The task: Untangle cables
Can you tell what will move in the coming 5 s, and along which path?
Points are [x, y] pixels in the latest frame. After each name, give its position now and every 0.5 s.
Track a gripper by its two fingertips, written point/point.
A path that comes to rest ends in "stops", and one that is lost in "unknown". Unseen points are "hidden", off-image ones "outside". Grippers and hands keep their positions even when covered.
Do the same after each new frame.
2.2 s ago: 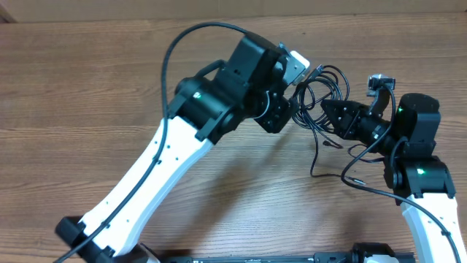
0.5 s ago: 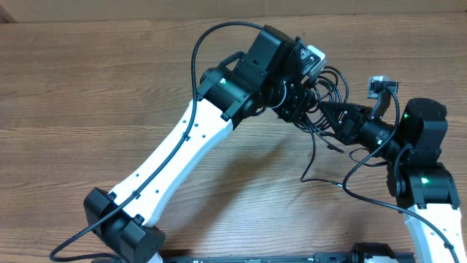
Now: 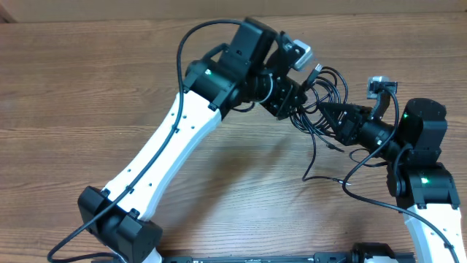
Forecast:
coiled black cable: [314, 107] [313, 108] [311, 109] [309, 115] [313, 121] [313, 118] [311, 115] stops
thin black cable: [322, 111] [322, 111] [320, 113] [318, 119] [318, 123] [318, 120] [319, 116] [319, 112] [320, 112] [321, 112] [323, 114]
long black cable with silver plugs: [322, 121] [322, 121] [320, 122] [321, 128] [321, 137] [323, 128] [325, 120] [324, 117] [325, 117] [325, 117] [328, 119]
robot's left gripper: [295, 93]/[306, 100] [299, 97]/[307, 104] [299, 99]/[299, 99] [291, 131]/[291, 131] [299, 120]/[299, 120] [263, 85]/[274, 94] [286, 105]/[301, 119] [286, 102]/[302, 117] [288, 102]/[302, 112] [297, 105]/[306, 111] [306, 110]/[306, 110]
robot's right gripper: [322, 106]/[322, 106] [321, 106]/[322, 106] [321, 107]/[321, 107] [322, 104]/[322, 104] [331, 109]/[331, 109] [330, 107]/[330, 107] [324, 101]/[324, 101] [323, 97]/[323, 97] [322, 97]/[322, 97] [323, 96]/[323, 96] [327, 98]/[327, 98]

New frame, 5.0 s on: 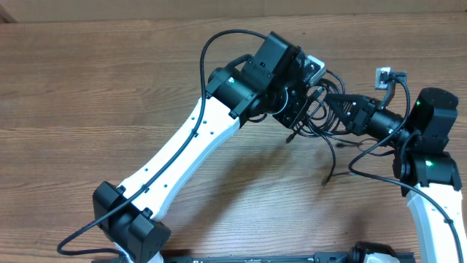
coiled black cable: [312, 113] [315, 116] [310, 109] [329, 110] [314, 114] [309, 117] [308, 114] [306, 111] [305, 111] [303, 110] [289, 90]
thin black cable: [323, 114] [325, 115] [323, 109] [340, 116] [326, 115] [322, 117] [323, 118] [324, 118] [323, 118] [320, 118] [309, 93]
long black cable with silver plugs: [328, 119] [334, 112] [331, 103] [348, 127] [331, 110] [328, 115] [331, 118] [333, 121] [331, 121] [328, 123] [323, 91]
robot's left gripper: [306, 110]/[306, 110] [294, 132]/[294, 132] [266, 114]/[266, 115] [224, 89]/[229, 93] [241, 77]/[274, 108] [268, 87]/[293, 121] [290, 81]/[309, 117] [308, 97]/[309, 97] [309, 88]/[314, 96] [309, 91]/[309, 91] [258, 60]/[258, 60]
robot's right gripper: [327, 98]/[327, 98] [337, 100]/[337, 100] [337, 104]/[337, 104] [349, 100]/[349, 100] [334, 102]/[334, 102] [331, 113]/[331, 113] [331, 114]/[331, 114] [331, 113]/[331, 113] [330, 112]/[330, 112] [327, 112]/[327, 112] [336, 107]/[336, 107]

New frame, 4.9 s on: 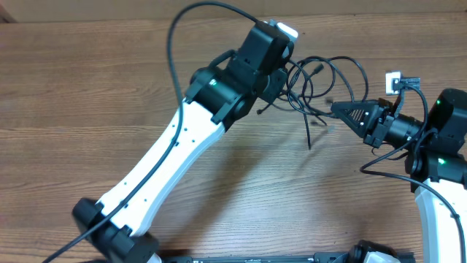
coiled black cable: [293, 90] [271, 89] [223, 75] [195, 75] [184, 82] [199, 100] [215, 118] [218, 121] stops
thin black cable: [310, 93] [302, 93] [301, 92] [295, 95] [288, 101] [279, 112] [270, 122] [277, 149] [279, 155] [279, 155] [286, 141]
long black cable with silver plugs: [325, 91] [316, 90] [304, 107] [308, 111] [305, 118] [293, 130] [281, 142] [282, 158] [283, 161] [283, 161] [288, 145]
robot's left gripper: [266, 67]/[266, 67] [239, 55]/[239, 55] [192, 40]/[192, 40] [151, 46]/[151, 46] [98, 55]/[114, 52] [132, 54]/[163, 54] [169, 53]/[206, 69] [170, 54]/[209, 71] [170, 56]/[209, 73] [177, 59]/[213, 75] [186, 61]/[220, 77]
robot's right gripper: [333, 107]/[333, 107] [352, 108]/[352, 108] [383, 114]/[383, 114] [392, 122]/[392, 122] [395, 125]/[395, 125] [387, 122]/[387, 122] [320, 124]/[320, 124] [285, 139]/[313, 131] [299, 149]/[327, 148] [318, 161]/[318, 161] [319, 84]/[319, 84]

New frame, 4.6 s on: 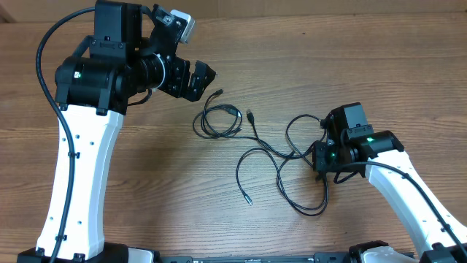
thin black cable: [279, 155] [288, 138] [296, 121] [299, 115] [296, 116] [292, 117] [266, 120] [260, 122] [295, 146] [330, 170] [332, 172]
long black cable with silver plugs: [283, 161] [289, 141] [295, 121] [299, 113] [291, 113] [282, 113] [283, 101] [328, 81] [353, 86] [365, 92] [366, 77]
robot's left gripper: [177, 59]/[214, 75] [193, 62]/[225, 79] [248, 68]/[271, 88] [248, 48]/[275, 71] [274, 46]/[296, 76] [281, 52]/[283, 54] [245, 53]/[248, 55] [197, 63]/[199, 65] [188, 60]/[200, 66] [220, 61]/[239, 75] [223, 61]/[245, 77]
robot's right gripper: [318, 161]/[318, 161] [322, 62]/[322, 62] [319, 56]/[319, 56] [313, 62]/[313, 62] [303, 58]/[303, 58] [292, 59]/[292, 59] [307, 45]/[307, 45] [398, 0]/[398, 0] [429, 4]/[429, 4] [422, 3]/[422, 3] outside

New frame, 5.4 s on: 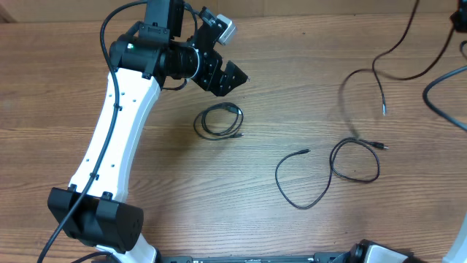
thin black cable: [332, 172] [332, 172] [332, 172] [332, 172] [332, 172] [332, 172] [332, 172] [332, 172] [361, 178] [399, 187] [399, 187]
long black cable with silver plugs: [398, 62] [434, 83] [436, 114] stops
robot's right gripper: outside outside outside [421, 58]/[445, 74] [340, 97]/[370, 107] [318, 141]/[346, 150] [313, 166]/[337, 175] [321, 162]/[336, 168] [370, 166]/[382, 176] [412, 170]/[423, 193] [389, 113]/[411, 136]

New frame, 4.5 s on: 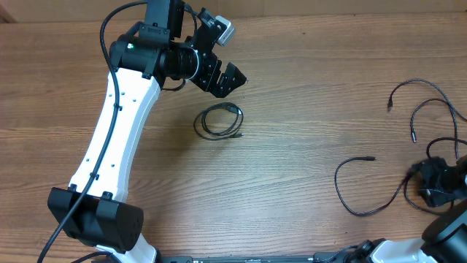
coiled black cable: [218, 121] [218, 121] [218, 121] [218, 121] [218, 121] [224, 121] [260, 115] [327, 101] [363, 91] [392, 63] [400, 61]
robot's left gripper: [218, 61]/[244, 80] [218, 61]/[244, 80] [207, 56]/[236, 75] [158, 57]/[195, 64] stops
robot's right gripper: [412, 170]/[423, 193] [389, 113]/[411, 136] [300, 105]/[328, 113] [242, 117]/[266, 118] [238, 124]/[261, 123] [234, 126]/[252, 123] [280, 115]/[285, 115] [359, 107]/[359, 107] [401, 89]/[401, 89] [420, 29]/[420, 29] [411, 25]/[438, 48]

